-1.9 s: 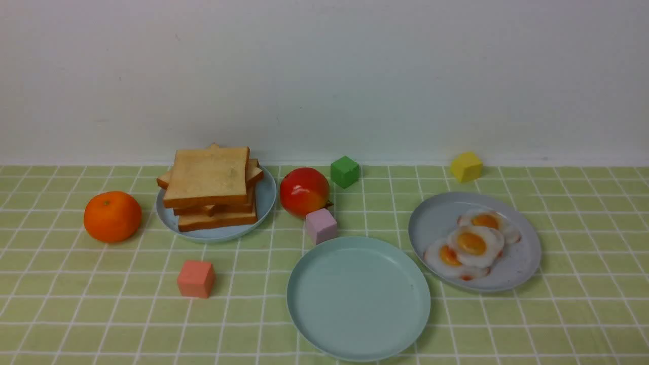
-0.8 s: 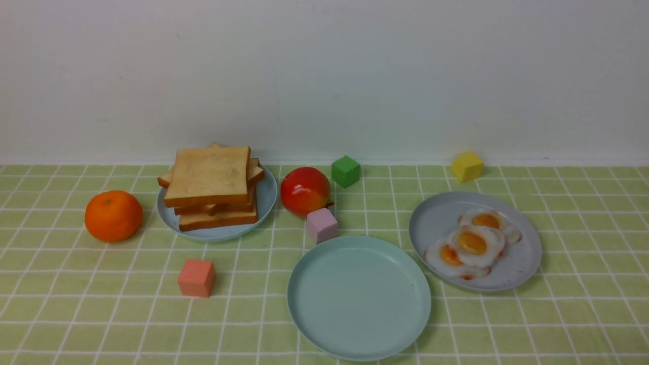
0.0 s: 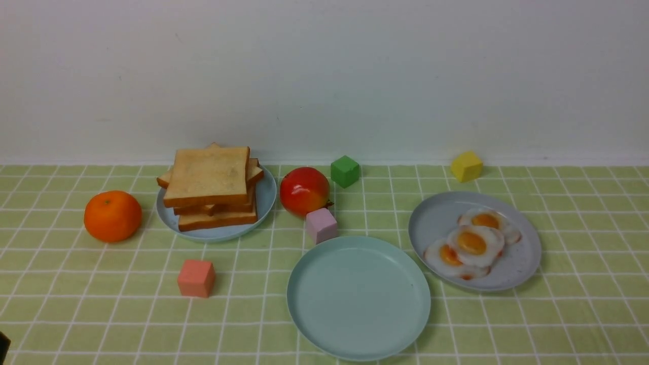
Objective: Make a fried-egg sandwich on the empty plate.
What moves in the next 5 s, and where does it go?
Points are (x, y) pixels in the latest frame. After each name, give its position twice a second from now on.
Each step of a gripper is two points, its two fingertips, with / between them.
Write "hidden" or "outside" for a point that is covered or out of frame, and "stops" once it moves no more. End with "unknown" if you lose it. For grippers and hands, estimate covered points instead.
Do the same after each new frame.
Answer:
toast slice: (207, 177) (207, 177) (207, 177) (207, 177) (207, 177) (207, 177) (210, 177) (256, 209) (332, 261) (354, 295) (352, 300)
robot's left gripper: outside outside outside (115, 234)/(134, 220) (137, 196)/(157, 178) (161, 207)/(185, 183) (173, 198)/(182, 187) (186, 157)/(192, 153) (310, 253)/(317, 253) (301, 282)/(316, 280) (283, 211)/(323, 213)
robot's right gripper: outside outside outside (635, 135)/outside (503, 191)/(521, 188) (496, 187)/(514, 185) (494, 193)/(512, 191) (494, 194)/(512, 191) (505, 202)/(523, 197) (494, 198)/(513, 197) (524, 210)/(550, 230)

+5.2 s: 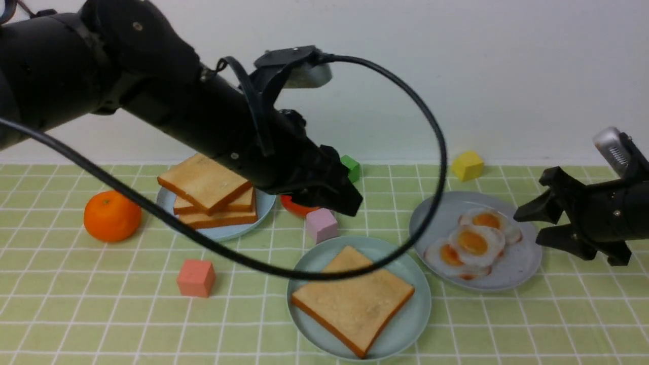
fried egg: (476, 245) (476, 245) (474, 243) (471, 239) (416, 260) (361, 281) (350, 285) stops
robot's left gripper: (336, 200)/(357, 207) (385, 214)/(385, 214) (366, 210)/(366, 210) (186, 174)/(186, 174) (107, 342)/(107, 342) (109, 337)/(111, 338) (190, 183)/(193, 182) (126, 148)/(130, 146) (145, 159)/(163, 144) (151, 172)/(176, 153) (152, 175)/(176, 158)
robot's right gripper: (515, 215)/(535, 237) (492, 230)/(507, 251) (495, 243)/(500, 249) (494, 236)/(496, 239) (378, 244)/(382, 247) (368, 262)/(382, 269) (383, 218)/(412, 210) (346, 316)/(376, 273) (345, 298)/(377, 257) (318, 256)/(360, 231) (344, 251)/(345, 250)

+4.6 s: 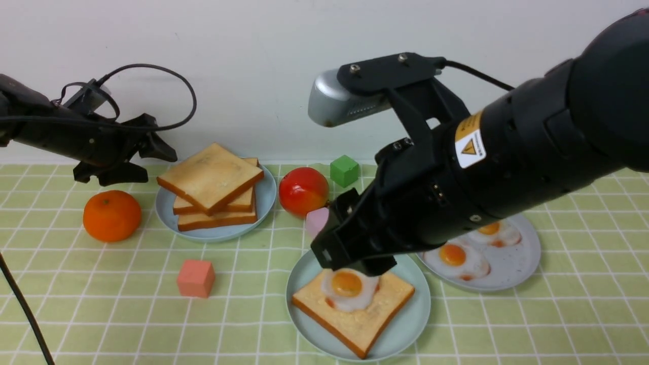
toast slice: (210, 178) (212, 180) (215, 182) (271, 210) (356, 251) (365, 271) stops
robot's left gripper: (150, 174)/(175, 156) (156, 182)/(178, 166) (166, 184)/(174, 177) (161, 125)/(162, 123) (304, 228)/(307, 227) (311, 268)/(319, 264) (292, 229)/(317, 217) (287, 273)/(312, 263) (304, 269)/(324, 254) (308, 271)/(328, 256) (312, 268)/(313, 268)
robot's right gripper: (322, 255)/(357, 233) (345, 251)/(345, 251) (346, 250)/(347, 249) (472, 218)/(474, 216) (601, 282)/(605, 279) (589, 295)/(595, 292) (580, 272)/(590, 268) (551, 262)/(570, 255) (550, 260)/(572, 251) stops

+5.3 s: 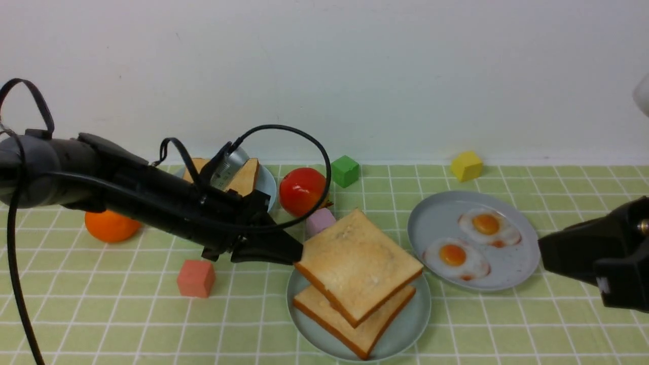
toast slice: (358, 268) (348, 265) (348, 284) stops
robot's left gripper: (297, 257)/(298, 256) (292, 261)/(293, 261) (291, 283)/(294, 281) (256, 268)/(279, 248) (279, 192)/(280, 191) (140, 363)/(140, 363) outside outside outside outside outside
robot's right gripper: (545, 253)/(570, 243) (543, 242)/(567, 232) (544, 240)/(569, 229) (545, 236)/(569, 226) (582, 238)/(582, 238) outside outside outside stops

